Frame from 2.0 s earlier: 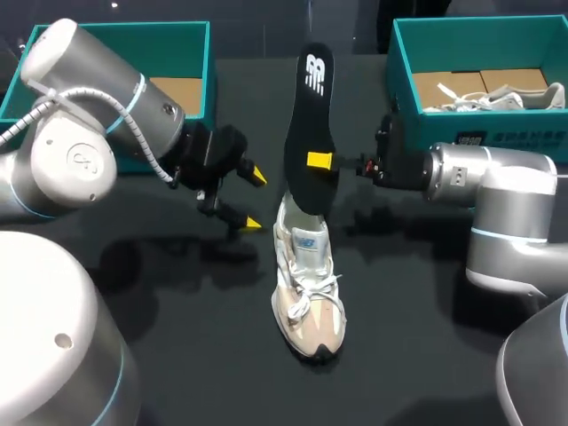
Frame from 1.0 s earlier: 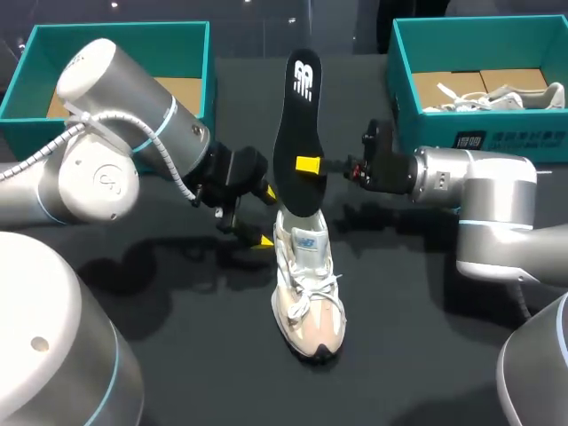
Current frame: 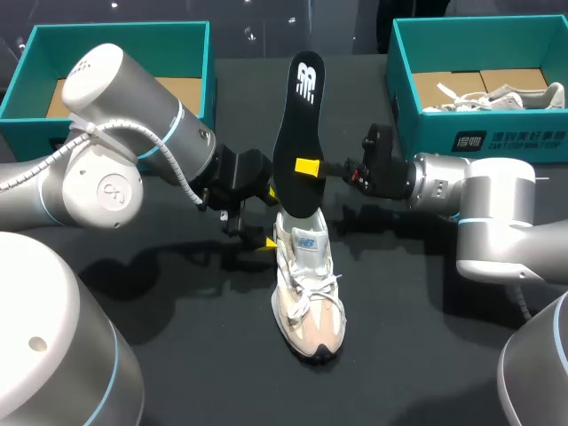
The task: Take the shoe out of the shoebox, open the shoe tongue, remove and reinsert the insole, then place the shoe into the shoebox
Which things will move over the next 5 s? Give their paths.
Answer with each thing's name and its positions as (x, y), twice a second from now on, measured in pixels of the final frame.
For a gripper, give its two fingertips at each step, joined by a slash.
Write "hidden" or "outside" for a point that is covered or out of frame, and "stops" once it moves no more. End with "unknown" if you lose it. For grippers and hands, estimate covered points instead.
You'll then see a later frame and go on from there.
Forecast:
black insole: (300, 141) (299, 146) (298, 153) (299, 168) (299, 184) (300, 194) (301, 193) (299, 190) (300, 191) (301, 192) (304, 215)
robot's right gripper: (295, 165)/(295, 165) (294, 171)/(293, 170) (293, 179)/(292, 178) (296, 195)/(296, 194) (296, 212)/(296, 211) (296, 223)/(296, 222) (296, 221)/(296, 220) (296, 218)/(294, 214) (293, 207)/(291, 203) (289, 188)/(288, 187) (292, 213)/(292, 212)

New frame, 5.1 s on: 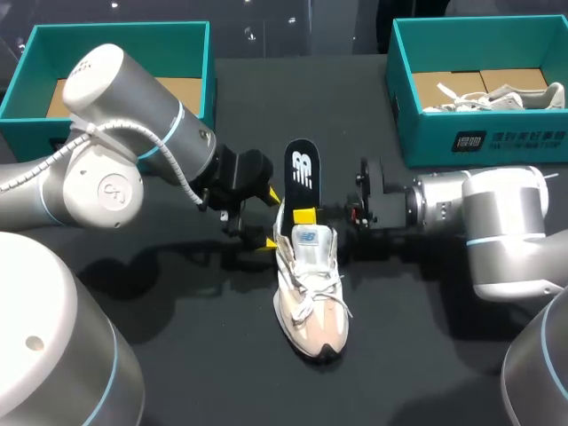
black insole: (304, 221) (304, 224) (305, 233) (306, 243) (307, 254) (308, 267) (308, 272) stops
robot's left gripper: (274, 208)/(273, 247) (274, 208)/(273, 247) (274, 208)/(273, 247) (275, 208)/(273, 246) (275, 208)/(273, 246) (275, 208)/(273, 246) (275, 208)/(273, 246) (275, 208)/(273, 246) (279, 189)/(275, 230) (257, 176)/(246, 218) (209, 160)/(188, 200)
robot's right gripper: (293, 219)/(293, 218) (288, 213)/(288, 209) (288, 200)/(288, 199) (286, 226)/(286, 226) (288, 202)/(289, 199) (288, 223)/(288, 223) (287, 206)/(288, 203) (292, 217)/(292, 217) (297, 208)/(299, 205) (324, 206)/(327, 205) (357, 203)/(362, 204)

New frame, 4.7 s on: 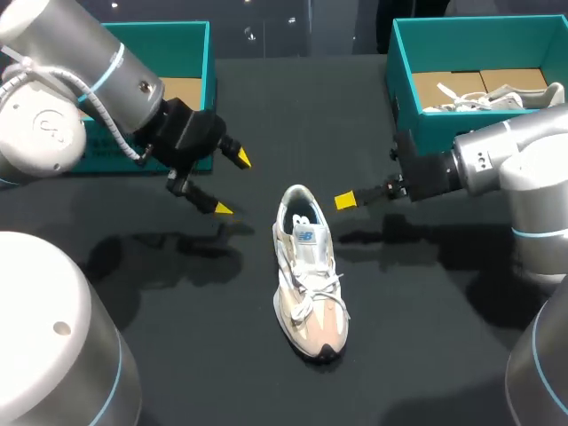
robot's left gripper: (243, 170)/(227, 212) (189, 153)/(166, 193) (164, 141)/(136, 179) stops
robot's right gripper: (337, 205)/(341, 205) (371, 201)/(378, 202) (382, 189)/(382, 189) (369, 187)/(369, 187) (327, 187)/(327, 187) (311, 195)/(311, 195) (302, 200)/(302, 200) (304, 216)/(304, 216) (305, 228)/(305, 228) (317, 223)/(317, 223) (312, 233)/(312, 233)

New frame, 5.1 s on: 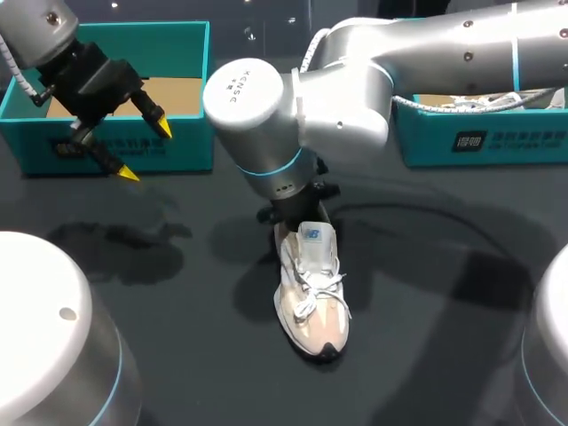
robot's right gripper: (311, 231)/(311, 231) (320, 226)/(320, 226) (313, 236)/(313, 236) (316, 221)/(316, 221) (313, 237)/(313, 237) (307, 224)/(307, 224) (307, 225)/(310, 224) (298, 233)/(314, 230) (288, 238)/(312, 234) (280, 241)/(326, 235) (280, 242)/(328, 236)

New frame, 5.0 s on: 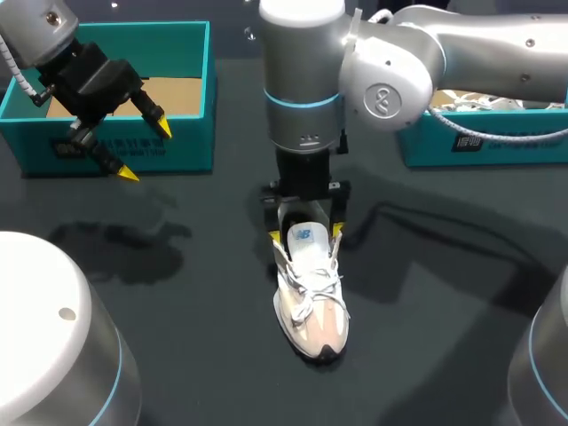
robot's right gripper: (280, 242)/(328, 236) (284, 242)/(325, 237) (280, 241)/(323, 234) (286, 246)/(327, 239) (287, 252)/(328, 244) (304, 264)/(329, 260) (309, 256)/(326, 252) (296, 241)/(308, 238) (295, 237)/(307, 234) (300, 243)/(313, 240) (296, 226)/(313, 217)

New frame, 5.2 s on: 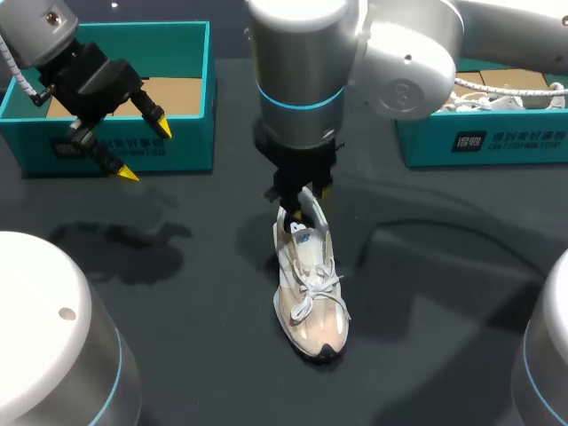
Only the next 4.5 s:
black insole: (309, 279) (309, 279) (309, 279) (309, 279) (309, 279) (309, 279) (309, 279) (309, 279) (307, 278) (284, 274)
white and beige sneaker: (309, 278) (309, 278) (309, 278) (309, 278) (309, 278) (309, 278) (309, 278) (309, 278) (307, 276) (284, 274)
robot's right gripper: (295, 216)/(314, 201) (291, 219)/(309, 177) (298, 212)/(306, 169) (292, 209)/(294, 165) (298, 211)/(295, 169) (299, 215)/(294, 175) (297, 218)/(293, 181) (296, 220)/(292, 189) (292, 217)/(290, 200) (291, 212)/(291, 206)

